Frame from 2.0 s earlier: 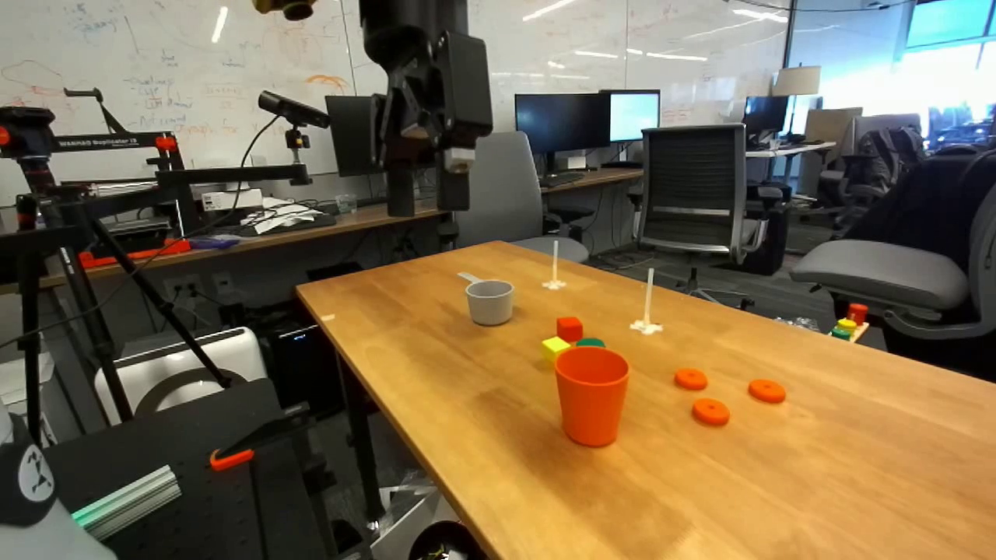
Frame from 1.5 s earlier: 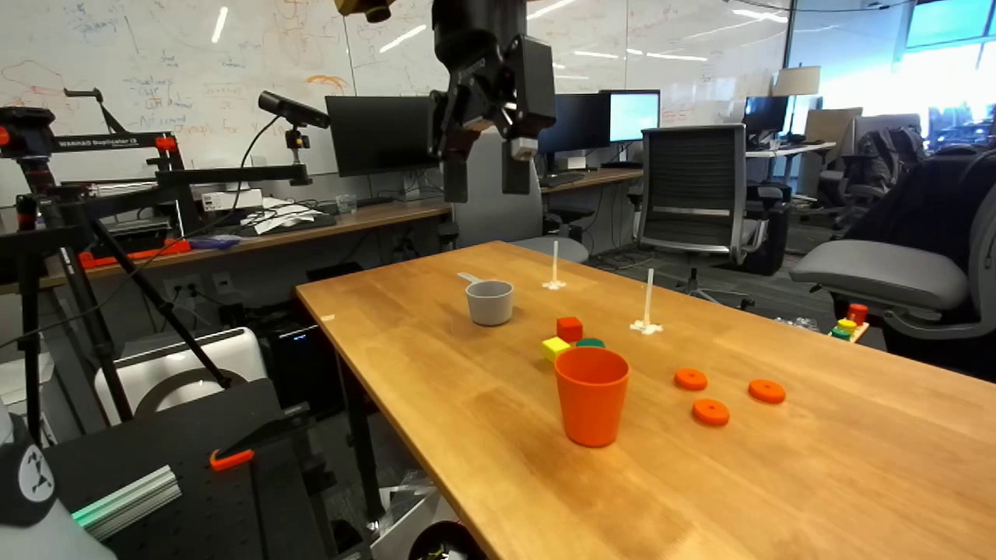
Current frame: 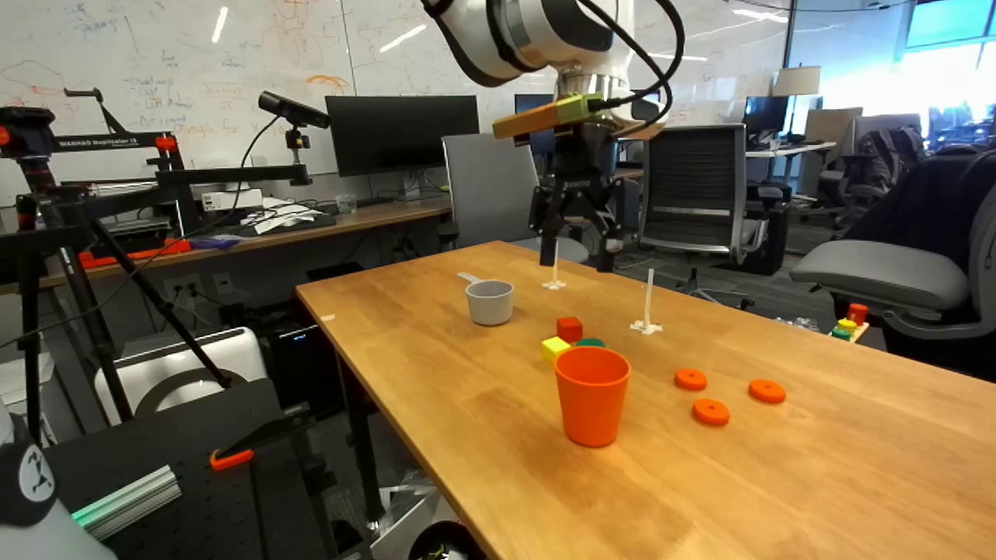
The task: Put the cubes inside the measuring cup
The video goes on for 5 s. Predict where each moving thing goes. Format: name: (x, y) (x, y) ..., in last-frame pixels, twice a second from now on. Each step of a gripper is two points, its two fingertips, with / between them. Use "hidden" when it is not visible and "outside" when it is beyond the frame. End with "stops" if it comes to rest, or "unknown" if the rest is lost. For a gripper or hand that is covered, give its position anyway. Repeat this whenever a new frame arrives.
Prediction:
green block: (590, 352) (590, 352) (590, 352) (590, 352) (591, 352) (596, 355) (599, 356) (605, 352) (569, 292) (533, 231) (501, 251)
gripper: (605, 274)/(550, 269) (623, 325)/(571, 314) (619, 330)/(570, 318) (613, 345)/(566, 330) (628, 360)/(580, 342) (627, 368)/(579, 348) (616, 375)/(581, 359) (614, 371)/(591, 362) (623, 288)/(600, 283) (547, 222)/(527, 220) (505, 257)/(485, 252)

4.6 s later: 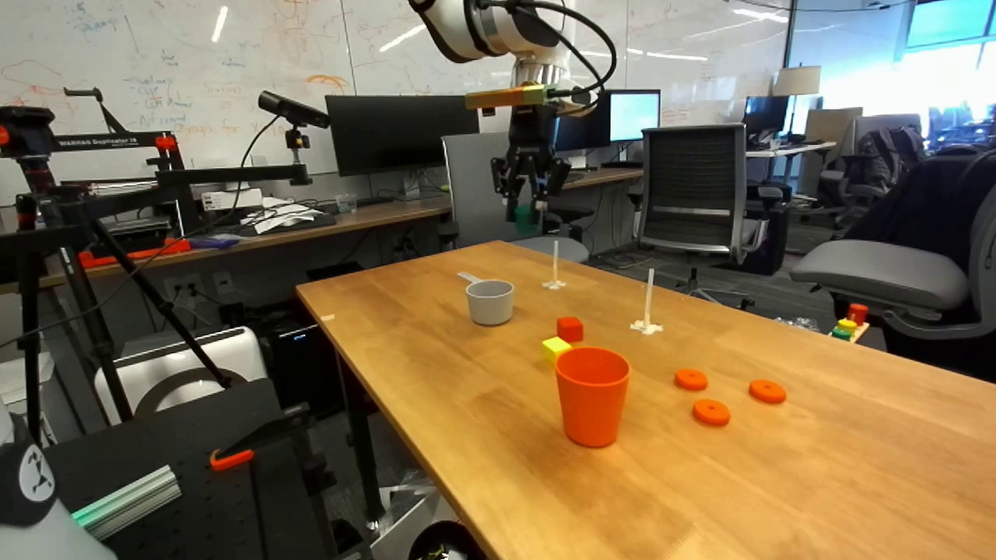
green block: (526, 219) (496, 258) (489, 283) (489, 287) (490, 302) stops
gripper: (534, 225)/(514, 223) (502, 266)/(483, 261) (495, 290)/(476, 284) (495, 288)/(476, 283) (520, 292)/(482, 283) (590, 277)/(543, 273) (595, 282)/(550, 276) (584, 314)/(554, 295) (578, 329)/(554, 304) (571, 344)/(557, 324) (572, 333)/(565, 321)

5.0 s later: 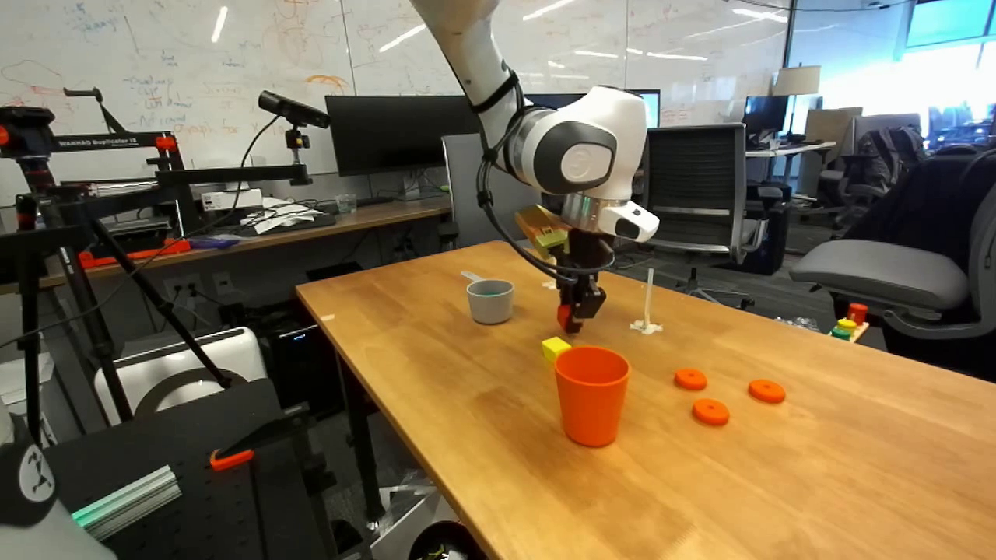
red cube: (570, 317) (521, 265) (508, 255) (509, 265) (502, 266) (488, 264) (473, 263) (490, 267) (502, 273) (489, 285) (489, 285)
gripper: (572, 333)/(565, 321) (525, 275)/(517, 266) (510, 266)/(502, 256) (513, 277)/(506, 266) (503, 275)/(495, 265) (454, 271)/(447, 261) (477, 275)/(469, 265) (495, 291)/(486, 281) (512, 279)/(498, 267) (527, 276)/(500, 254) (552, 299)/(532, 272)

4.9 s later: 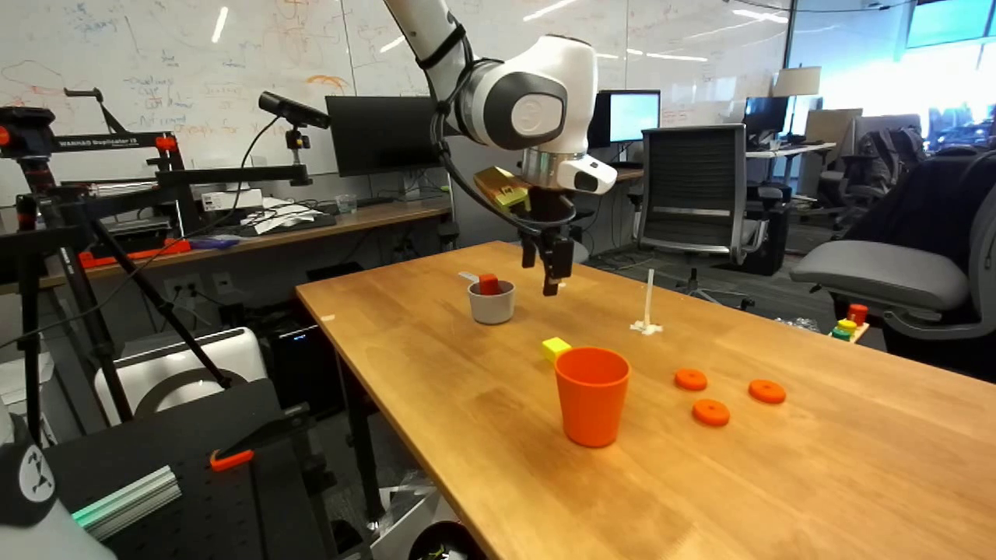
gripper: (548, 293)/(527, 267) (556, 340)/(536, 315) (567, 349)/(539, 329) (576, 363)/(545, 343) (572, 354)/(558, 343) (558, 324)/(557, 323) (561, 326)/(545, 311) (550, 325)/(529, 303) (539, 335)/(522, 310) (554, 348)/(536, 320) (548, 360)/(535, 338)

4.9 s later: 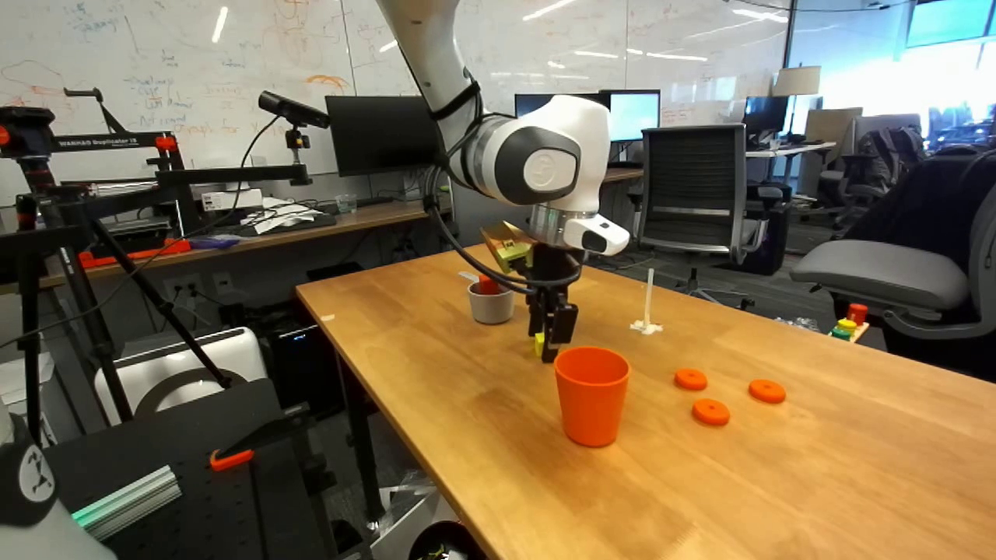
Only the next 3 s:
yellow cube: (548, 345) (547, 334) (534, 278) (499, 248) (493, 260) (489, 275) (486, 286)
gripper: (548, 360)/(534, 336) (551, 348)/(545, 338) (538, 289)/(530, 281) (504, 255)/(496, 248) (493, 265)/(485, 257) (489, 283)/(482, 275) (497, 287)/(481, 268)

